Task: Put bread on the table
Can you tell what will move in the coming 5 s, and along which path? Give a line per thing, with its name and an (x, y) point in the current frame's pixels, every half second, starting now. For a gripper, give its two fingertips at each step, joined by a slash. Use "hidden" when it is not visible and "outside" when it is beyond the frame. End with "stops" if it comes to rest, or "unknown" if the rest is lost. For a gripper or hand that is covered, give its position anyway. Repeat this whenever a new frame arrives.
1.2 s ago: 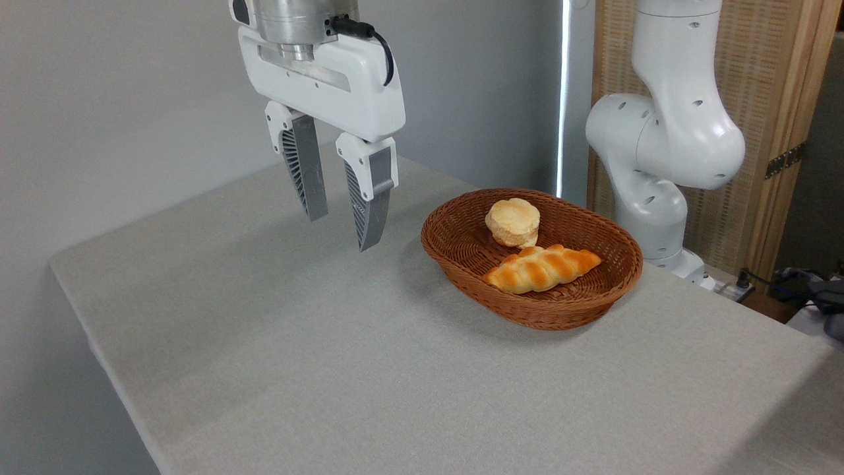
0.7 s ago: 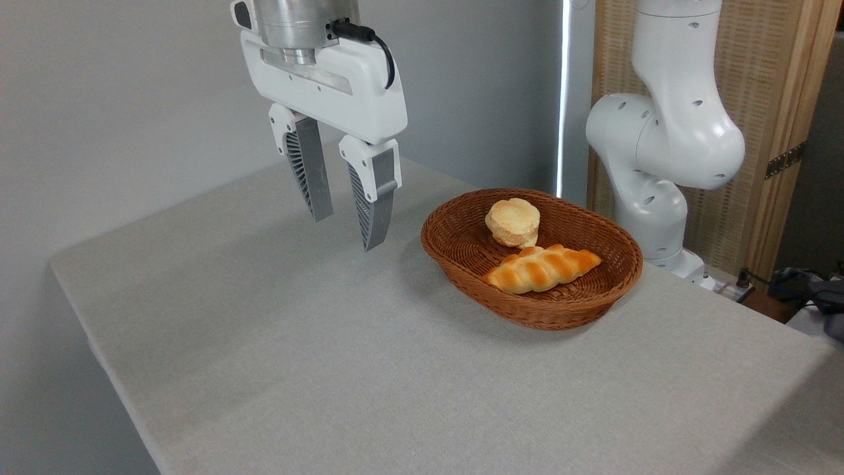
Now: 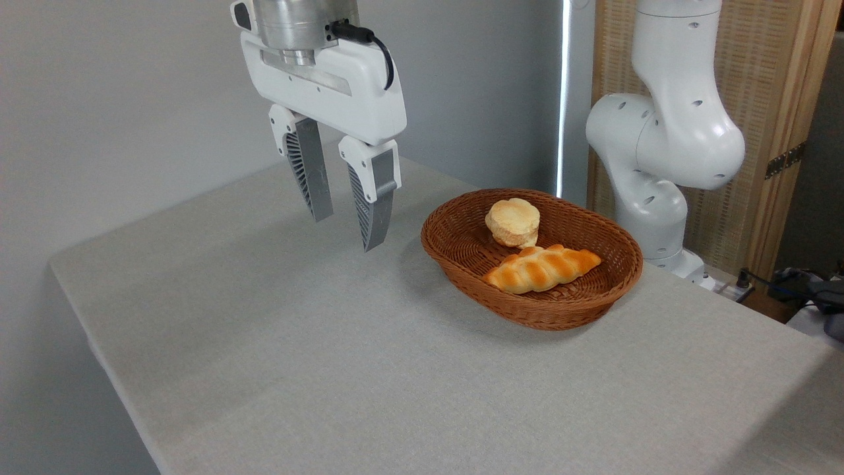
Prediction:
round pale bread bun: (512, 222) (512, 222) (512, 222) (512, 222) (512, 222) (512, 223) (512, 224) (511, 224) (511, 224) (500, 217) (446, 182)
white gripper with gray fingers: (322, 219)/(371, 249) (384, 199)/(427, 230) (450, 187)/(482, 215) (495, 187)/(522, 211) (491, 194)/(517, 218) (491, 202)/(516, 225) (491, 209)/(515, 232) (492, 215)/(514, 235) (496, 218)/(512, 234) (487, 213)/(499, 225) (432, 176)/(445, 188)

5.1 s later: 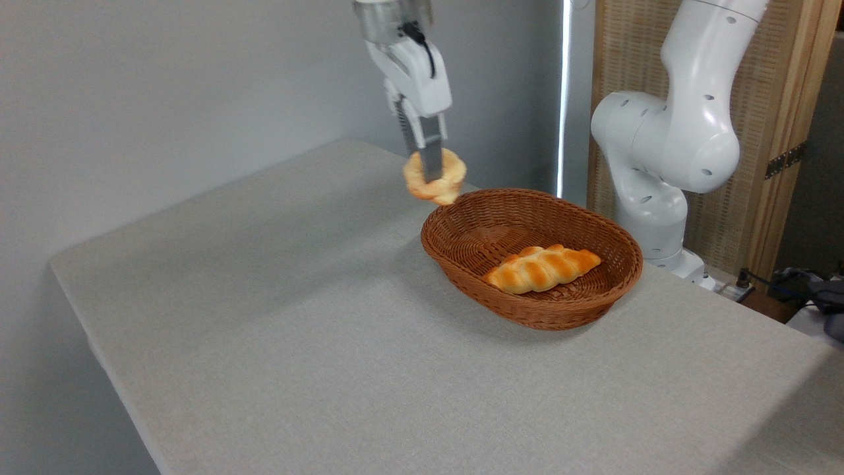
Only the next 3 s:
round pale bread bun: (435, 175) (360, 237) (324, 268) (316, 281) (314, 302) (313, 310) (313, 310)
white gripper with gray fingers: (421, 169)/(434, 181) (345, 228)/(359, 242) (310, 259)/(325, 274) (301, 264)/(320, 282) (299, 238)/(330, 266) (293, 227)/(334, 260) (293, 221)/(339, 253)

